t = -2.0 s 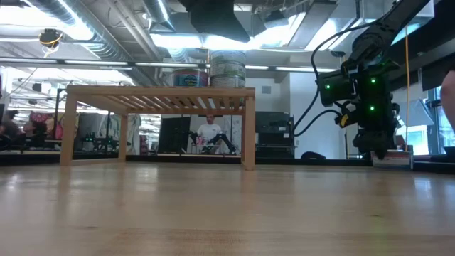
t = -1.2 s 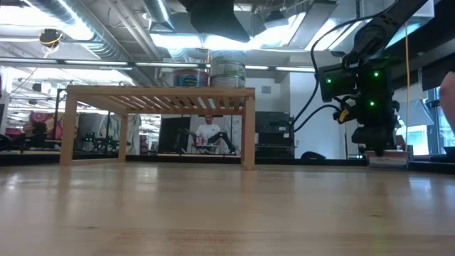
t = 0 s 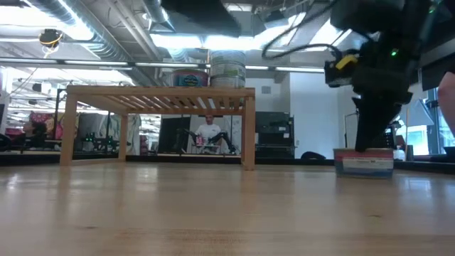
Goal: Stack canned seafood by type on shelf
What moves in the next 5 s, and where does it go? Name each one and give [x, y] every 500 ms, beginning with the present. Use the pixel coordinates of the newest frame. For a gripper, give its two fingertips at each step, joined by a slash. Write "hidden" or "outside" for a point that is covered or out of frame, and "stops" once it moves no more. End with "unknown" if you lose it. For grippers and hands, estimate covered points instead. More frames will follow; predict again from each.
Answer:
blue and pink tuna can: [363, 163] [365, 165] [365, 165] [365, 165] [365, 165] [365, 165] [366, 165] [360, 165] [350, 165] [340, 164] [337, 164]
robot's left gripper: [241, 33]/[241, 30] [273, 97]/[270, 115] [310, 107]/[315, 128] [342, 81]/[352, 91] [366, 111]/[378, 123] [356, 126]/[364, 138] [348, 137]/[350, 148] [350, 151]/[351, 163] [348, 155]/[348, 158] [348, 151]/[348, 151] [345, 146]/[345, 146]
robot's right gripper: [364, 154]/[364, 154] [361, 141]/[361, 142] [362, 133]/[362, 133] [396, 109]/[395, 109] outside outside/[439, 119] outside/[417, 127] outside/[405, 121] outside/[405, 121] [424, 162]/[383, 144] [408, 168]/[371, 146]

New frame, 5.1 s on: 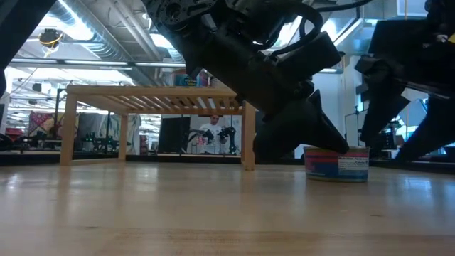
blue and pink tuna can: [336, 164] [336, 163] [343, 144] [341, 149] [341, 149] [346, 140] [348, 137] stops
robot's left gripper: [345, 146]/[345, 146] [346, 142]/[346, 142] [355, 122]/[355, 122] [353, 125]/[353, 125] [353, 125]/[353, 125] [364, 105]/[364, 105] [361, 110]/[361, 110] stops
robot's right gripper: [399, 164]/[365, 142] [378, 153]/[351, 130] [375, 151]/[350, 128] [399, 150]/[369, 125] [409, 124]/[383, 96] [398, 155]/[377, 118] [387, 142]/[372, 107] [388, 143]/[372, 107] [383, 147]/[367, 112] [385, 151]/[368, 116] [382, 153]/[366, 117]

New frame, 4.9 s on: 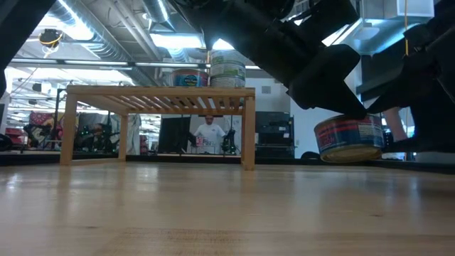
blue and pink tuna can: [350, 138] [350, 137] [349, 135] [347, 133] [347, 134] [345, 133] [344, 131] [340, 127] [339, 126] [337, 124] [322, 117]
robot's left gripper: [363, 109]/[363, 109] [363, 108]/[363, 108] [364, 107]/[364, 107] [361, 104]/[363, 106] [344, 97]/[350, 118] [320, 108]/[321, 134] [323, 103]/[326, 129] [324, 103]/[325, 130] [324, 105]/[323, 128] [325, 107]/[323, 128] [314, 111]/[312, 133]
robot's right gripper: [382, 149]/[366, 114] [376, 152]/[362, 117] [365, 152]/[354, 121] [363, 150]/[355, 126] [363, 152]/[356, 128] [360, 149]/[354, 125] [359, 149]/[352, 125] [352, 142]/[347, 118] [346, 136]/[344, 112] [348, 141]/[344, 113] [357, 155]/[349, 126]

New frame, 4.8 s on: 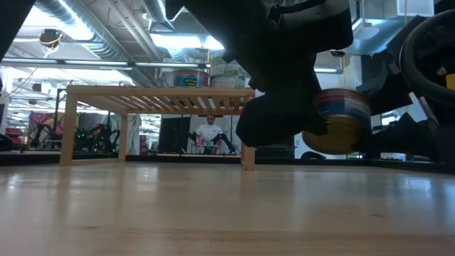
blue and pink tuna can: [336, 122] [300, 110] [254, 73] [206, 23] [188, 26] [186, 48] [188, 57] [188, 58] stops
robot's left gripper: [324, 104]/[324, 126] [288, 114]/[284, 136] [245, 56]/[245, 74] [200, 9]/[200, 23] [178, 16]/[177, 30] [175, 40]/[174, 53] [184, 49]/[181, 61] [186, 51]/[181, 66] [186, 56]/[180, 70] [194, 55]/[188, 68] [194, 55]/[188, 68]
robot's right gripper: [352, 148]/[346, 119] [362, 162]/[352, 133] [370, 128]/[362, 105] [377, 96]/[370, 80] [382, 39]/[360, 41] [360, 40]/[342, 45] [361, 49]/[347, 55] [366, 50]/[351, 56] [366, 51]/[351, 56] [335, 11]/[326, 23] [256, 12]/[255, 20]

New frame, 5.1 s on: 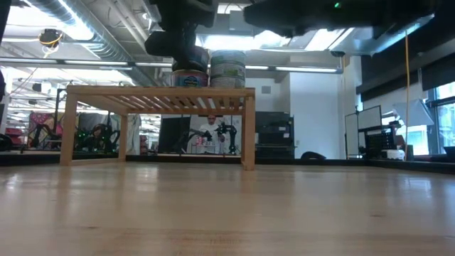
robot's left gripper: [194, 55]/[188, 68] [195, 55]/[187, 67] [195, 52]/[189, 65] [197, 58]/[191, 68] [196, 54]/[190, 64] [181, 34]/[178, 41] outside [125, 29]/[123, 12] [131, 60]/[130, 57] [116, 58]/[116, 58] [114, 67]/[114, 67]
robot's right gripper: [244, 12]/[245, 19] [211, 28]/[217, 32] [210, 34]/[216, 37] [210, 39]/[216, 41] [210, 40]/[216, 42] [220, 40]/[226, 41] [280, 18]/[280, 21] [344, 25]/[344, 31] [363, 35]/[361, 43] [358, 49]/[355, 55] [349, 68]/[349, 69]

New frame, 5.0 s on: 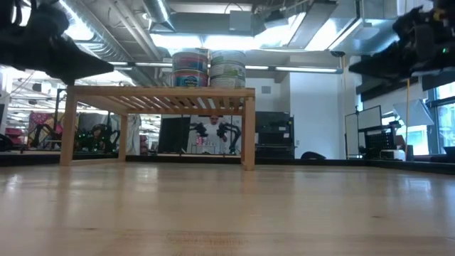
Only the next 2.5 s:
robot's right gripper: [349, 68]/[349, 69] [348, 91]/[348, 91] [354, 92]/[353, 92] [352, 94]/[351, 94] stops

